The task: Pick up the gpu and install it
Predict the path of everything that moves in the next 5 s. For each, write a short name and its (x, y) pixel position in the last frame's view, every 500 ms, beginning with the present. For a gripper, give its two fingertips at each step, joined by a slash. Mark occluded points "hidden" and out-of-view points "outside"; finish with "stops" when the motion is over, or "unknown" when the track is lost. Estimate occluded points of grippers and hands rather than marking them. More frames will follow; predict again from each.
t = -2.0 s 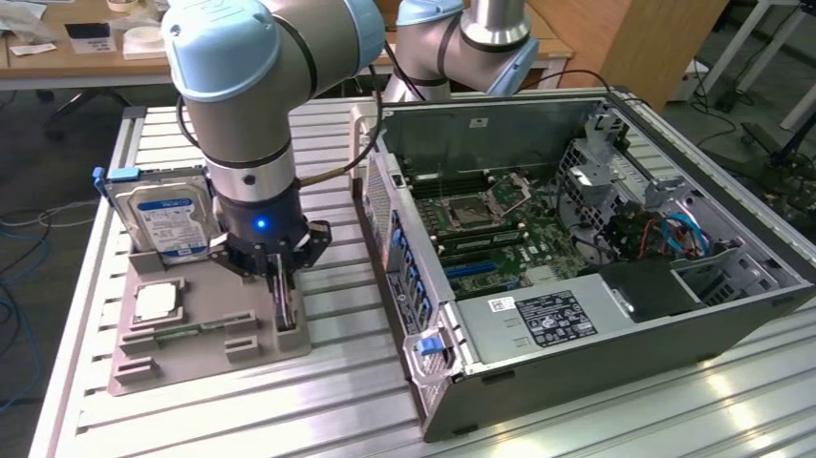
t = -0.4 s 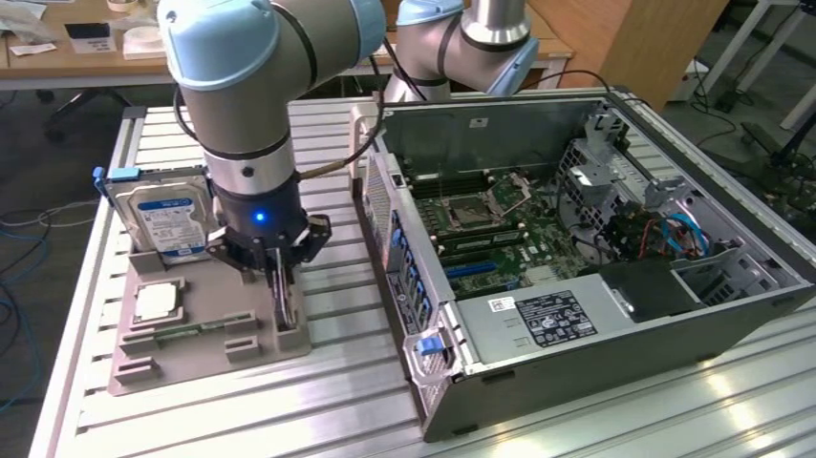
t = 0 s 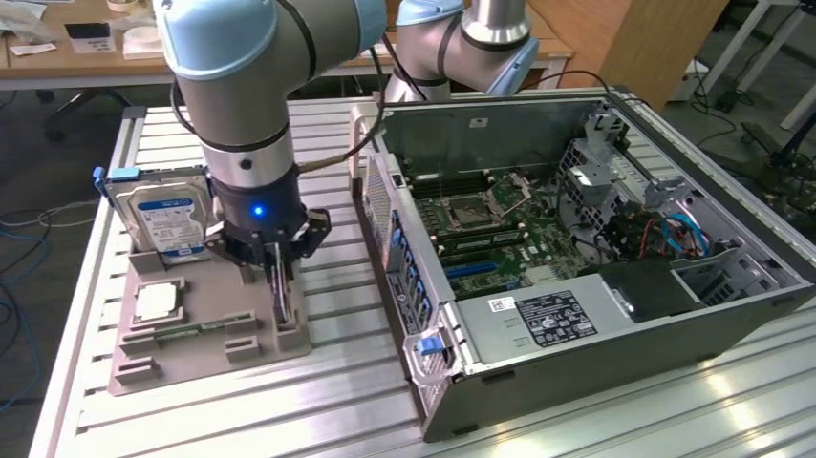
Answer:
graphics card with black fan: (278, 263) (276, 255) (274, 248) (272, 242) (270, 239) (269, 236) (267, 227) (265, 219) (262, 207) (259, 193) (256, 177)
gripper: (288, 274)/(272, 276) (286, 267)/(271, 270) (285, 260)/(269, 262) (284, 255)/(267, 257) (279, 255)/(262, 257) (278, 250)/(261, 251) (277, 242)/(259, 244) (275, 233)/(257, 234) (273, 221)/(255, 223) (271, 208)/(252, 209) (268, 192)/(248, 194)

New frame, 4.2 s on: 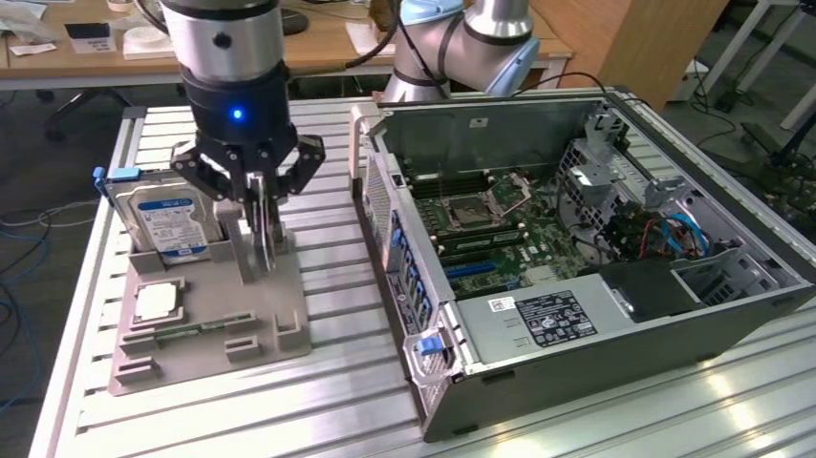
graphics card with black fan: (261, 202) (258, 187) (254, 171) (251, 156) (247, 140) (245, 131) (243, 121) (249, 115) (267, 114) (282, 113) (302, 111)
gripper: (272, 216)/(253, 217) (270, 202)/(250, 203) (267, 186)/(247, 187) (264, 168)/(243, 170) (261, 152)/(240, 153) (259, 136)/(237, 137) (258, 130)/(235, 130) (261, 129)/(239, 130) (281, 128)/(259, 129) (297, 127)/(275, 128) (310, 126)/(289, 127)

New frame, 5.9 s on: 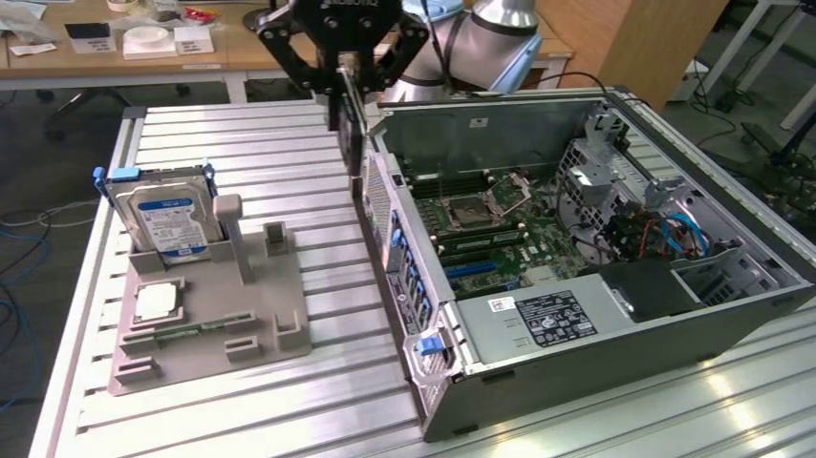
graphics card with black fan: (348, 109) (373, 108) (392, 106) (407, 106) (421, 105) (436, 103) (450, 102) (468, 101) (490, 99) (510, 98) (530, 97)
gripper: (354, 123)/(335, 124) (378, 122)/(359, 123) (397, 121)/(379, 122) (411, 120)/(393, 121) (425, 119)/(407, 119) (433, 117)/(415, 118) (448, 116)/(430, 117) (468, 115)/(451, 115) (487, 114)/(471, 114) (507, 113)/(491, 113) (525, 112)/(510, 112)

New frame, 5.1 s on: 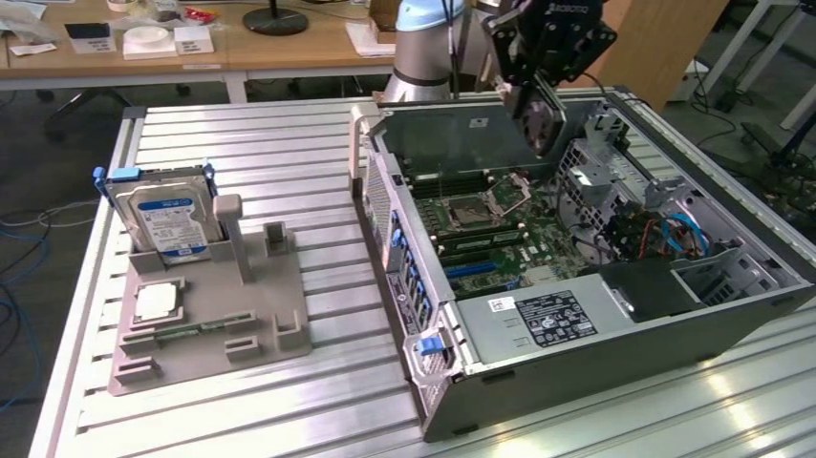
graphics card with black fan: (534, 97) (549, 96) (562, 95) stops
gripper: (529, 112)/(513, 112) (546, 111)/(532, 112) (563, 111)/(549, 111) stops

